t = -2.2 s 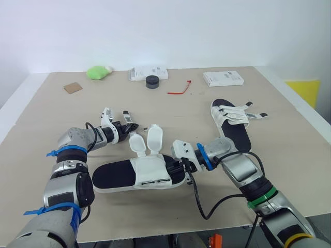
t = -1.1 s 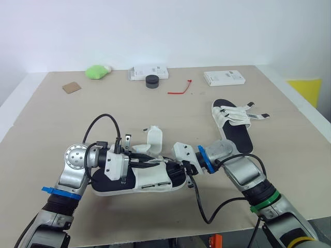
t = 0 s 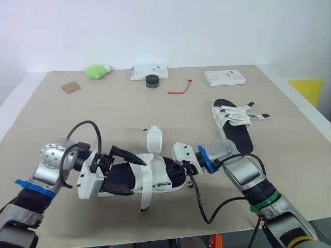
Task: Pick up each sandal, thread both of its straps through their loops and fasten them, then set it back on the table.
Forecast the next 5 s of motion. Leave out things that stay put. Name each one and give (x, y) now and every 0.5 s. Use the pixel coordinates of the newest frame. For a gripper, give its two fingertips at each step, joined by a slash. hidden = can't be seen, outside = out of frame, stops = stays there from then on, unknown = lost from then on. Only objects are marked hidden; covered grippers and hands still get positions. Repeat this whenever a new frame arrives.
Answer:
left gripper: (146, 165)/(134, 193) (121, 156)/(122, 183) (130, 195)/(134, 230) (132, 177)/(143, 208) (132, 172)/(135, 204) (137, 178)/(139, 211) (144, 183)/(150, 216) (148, 181)/(155, 216) (149, 188)/(154, 218) (150, 192)/(155, 207) (153, 192)/(155, 194)
right gripper: (163, 169)/(165, 176) (164, 172)/(166, 179) (164, 177)/(166, 184) (165, 181)/(167, 188) stops

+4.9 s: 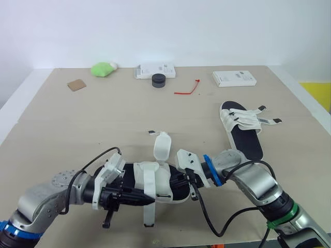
white sandal with black insole: (144, 180) (143, 180) (142, 183) (142, 171) (146, 168) stops
left gripper: (154, 198)/(155, 200) (151, 168)/(153, 168) (152, 156)/(154, 155) (150, 154)/(152, 154) (152, 151)/(155, 150) (154, 143)/(156, 142) (152, 140)/(154, 139) (152, 147)/(155, 146) stops
right gripper: (167, 180)/(169, 187) (167, 183)/(169, 190) (165, 189)/(167, 195) (165, 172)/(167, 178) (170, 165)/(172, 172) stops

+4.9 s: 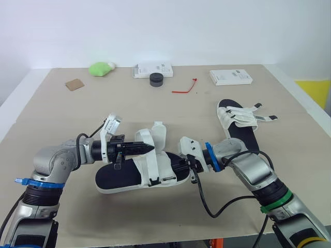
left gripper: (153, 148)/(155, 147) (153, 149)/(155, 148) (153, 146)/(155, 145) (154, 143)/(156, 142) (154, 140)/(156, 139) (152, 142)/(154, 141) (150, 145)/(152, 144) (147, 147)/(150, 146) (149, 148)/(151, 147) (150, 149)/(153, 148) (153, 146)/(155, 145)

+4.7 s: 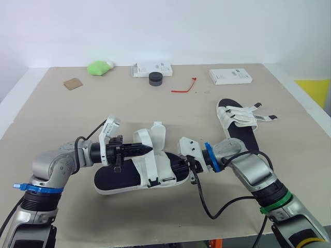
left gripper: (151, 149)/(153, 148) (154, 143)/(156, 142) (154, 141)/(156, 140) (149, 146)/(151, 145) (147, 149)/(149, 148) (149, 148)/(151, 147) (148, 142)/(150, 141) (147, 150)/(149, 149) stops

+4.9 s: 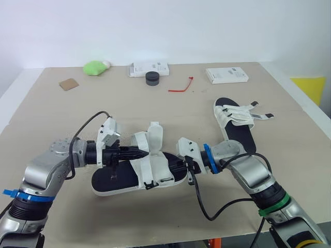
left gripper: (147, 153)/(149, 153) (147, 140)/(149, 139) (147, 139)/(149, 138) (145, 158)/(147, 157) (141, 143)/(143, 142) (146, 151)/(148, 150) (151, 158)/(153, 157) (151, 159)/(153, 158) (150, 156)/(152, 155) (150, 155)/(152, 153) (154, 160)/(156, 159)

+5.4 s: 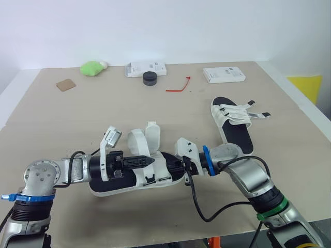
left gripper: (153, 161)/(155, 160) (152, 163)/(154, 162) (151, 166)/(154, 165) (151, 174)/(153, 173) (150, 182)/(152, 182) (150, 192)/(152, 193) (154, 207)/(156, 207) (152, 188)/(154, 188) (149, 171)/(152, 172) (145, 181)/(150, 189) (141, 191)/(149, 206)

